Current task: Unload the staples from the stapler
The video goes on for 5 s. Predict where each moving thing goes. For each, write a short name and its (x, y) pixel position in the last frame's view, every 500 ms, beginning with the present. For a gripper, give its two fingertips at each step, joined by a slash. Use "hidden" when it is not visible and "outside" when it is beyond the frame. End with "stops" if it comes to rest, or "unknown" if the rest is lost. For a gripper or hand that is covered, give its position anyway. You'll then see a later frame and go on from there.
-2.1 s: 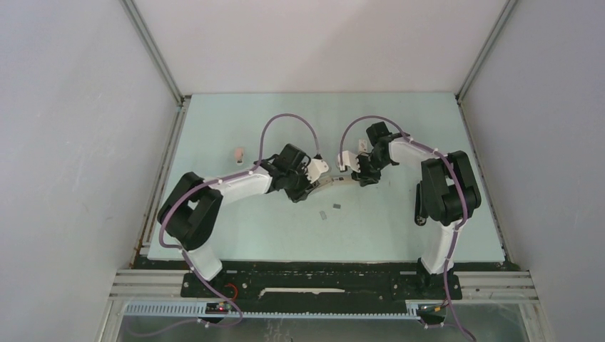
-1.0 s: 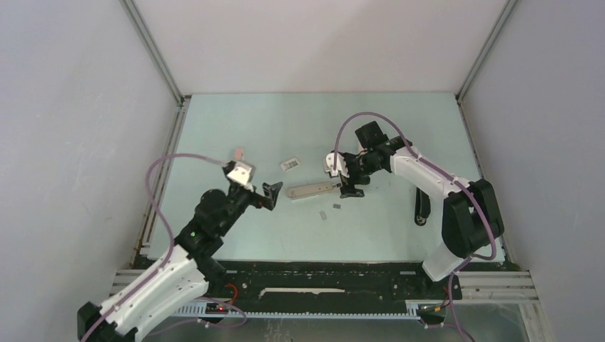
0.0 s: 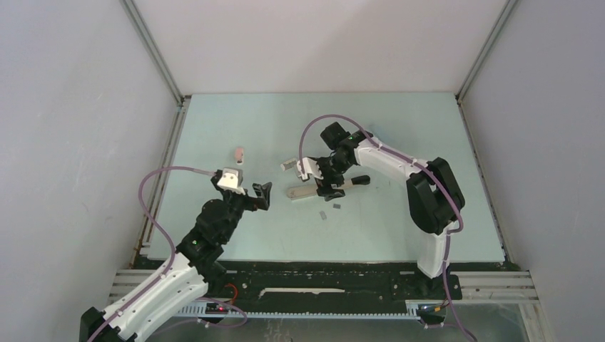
beige stapler with black end: (328, 187) (328, 187) (328, 189) (329, 189) (330, 185) (333, 188) (333, 188) (333, 188) (335, 186) (338, 185) (345, 184)
robot's left gripper: (243, 177)/(269, 182) (235, 176)/(262, 178) (231, 177)/(258, 178) (230, 177)/(258, 178) (230, 177)/(258, 178) (230, 177)/(258, 178) (230, 177)/(258, 178) (231, 177)/(258, 178) (231, 177)/(258, 178) (241, 177)/(267, 181) (268, 180)/(290, 190)
robot's right gripper: (326, 200)/(318, 179) (319, 200)/(312, 180) (307, 197)/(306, 192) (308, 191)/(306, 183) (308, 190)/(307, 182) (311, 197)/(309, 183) (310, 196)/(308, 177) (310, 195)/(309, 183) (313, 190)/(312, 183) (316, 186)/(316, 179) (325, 182)/(324, 175)

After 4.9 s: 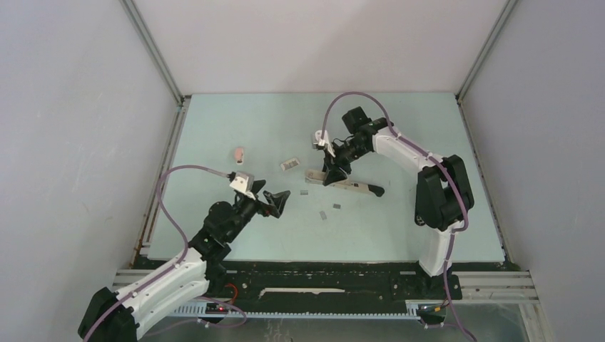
beige stapler with black end: (344, 183) (348, 189) (349, 192) (349, 194) (349, 195) (349, 195) (348, 196) (345, 197) (341, 198) (337, 195) (336, 192)
robot's left gripper: (266, 180)/(288, 190) (281, 180)/(300, 195) (300, 178)/(314, 199) (315, 184)/(322, 201) (317, 186)/(323, 203) (317, 190)/(322, 205) (319, 190)/(324, 204) (319, 193)/(322, 202) (315, 196)/(320, 201) (312, 194)/(317, 194) (312, 194)/(317, 192)
robot's right gripper: (324, 182)/(323, 175) (328, 187)/(326, 180) (329, 192)/(327, 185) (328, 197)/(325, 190) (328, 198)/(325, 191) (328, 199)/(325, 192) (327, 200)/(324, 193) (332, 201)/(328, 187) (357, 193)/(352, 172) (360, 202)/(355, 180) (351, 198)/(346, 179)

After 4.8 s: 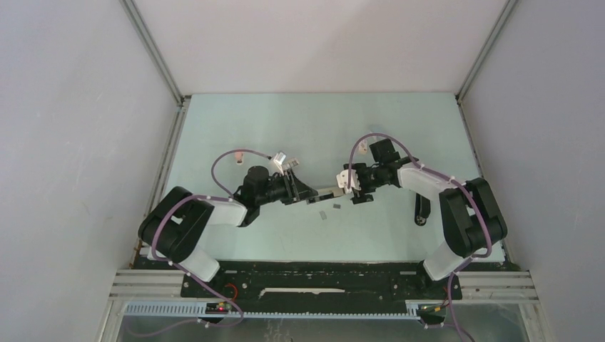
beige stapler with black end: (336, 193) (337, 190) (341, 187) (349, 188) (354, 186) (360, 186) (361, 182) (359, 175) (353, 160) (340, 152) (331, 149)
robot's left gripper: (312, 193)/(317, 192) (311, 191)/(316, 189) (315, 183)/(320, 180) (302, 167)/(313, 164) (261, 159)/(280, 167) (259, 169)/(279, 177) stops
robot's right gripper: (351, 198)/(346, 178) (349, 186)/(348, 183) (355, 192)/(354, 187) (359, 195)/(358, 191) (364, 197)/(363, 193) (365, 201)/(366, 198) (366, 195)/(366, 194) (362, 185)/(363, 185) (353, 168)/(354, 168) (334, 160)/(336, 160) (328, 156)/(330, 157)

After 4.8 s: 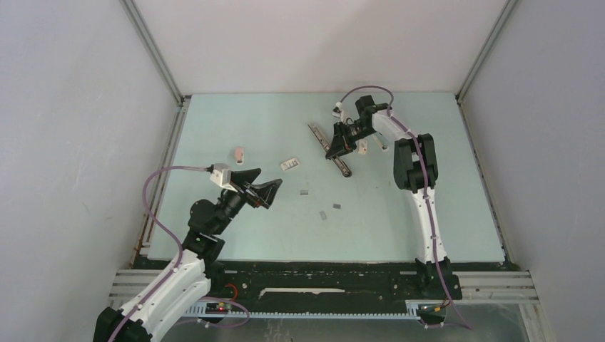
robot's right gripper: (328, 157)/(330, 157) (330, 156)/(332, 157) (334, 156)/(338, 156) (338, 154)/(346, 153) (341, 149)/(349, 147) (341, 161)/(347, 154) (342, 174)/(349, 164) (338, 169)/(344, 158) (337, 171)/(343, 159) (338, 167)/(344, 156) (341, 164)/(347, 154)

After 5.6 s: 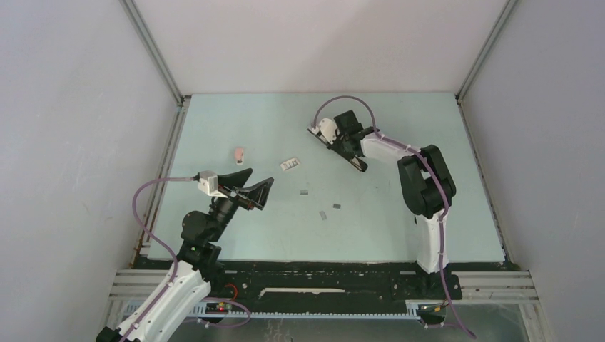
black stapler: (422, 203) (422, 203) (422, 203) (422, 203) (422, 203) (422, 203) (418, 203) (410, 204) (392, 203) stops
robot's left gripper: (252, 169)/(271, 177) (252, 169)/(271, 177) (252, 169)/(271, 177) (252, 169)/(271, 177) (262, 170)/(278, 179) (265, 173)/(280, 183) stops
robot's right gripper: (346, 153)/(347, 153) (344, 157)/(344, 157) (342, 161)/(342, 161) (343, 159)/(349, 155) (394, 168)/(402, 163) (433, 188)/(444, 177) (429, 198)/(426, 175) (418, 201)/(411, 181) (394, 207)/(386, 194) (384, 213)/(377, 202) (389, 209)/(383, 198)

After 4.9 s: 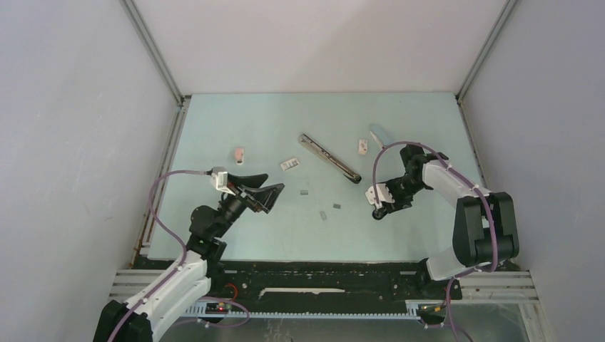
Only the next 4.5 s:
black stapler: (390, 205) (382, 210) (370, 216) (359, 215) (354, 207) (349, 194) (344, 181) (340, 179) (338, 186) (334, 197)
robot's left gripper: (267, 174)/(282, 183) (271, 176)/(285, 185) (285, 184)/(298, 195) (285, 181)/(299, 194) (292, 185)/(304, 200) (301, 192)/(312, 199) (315, 183)/(321, 181) (326, 174)/(328, 171) (320, 174)/(321, 170) (307, 187)/(306, 180)
robot's right gripper: (390, 209)/(384, 197) (386, 209)/(382, 201) (370, 214)/(368, 206) (360, 205)/(360, 198) (361, 195)/(362, 189) (361, 178)/(363, 174) (354, 160)/(355, 159) (350, 158)/(351, 158) (353, 170)/(354, 172) (357, 190)/(359, 194)

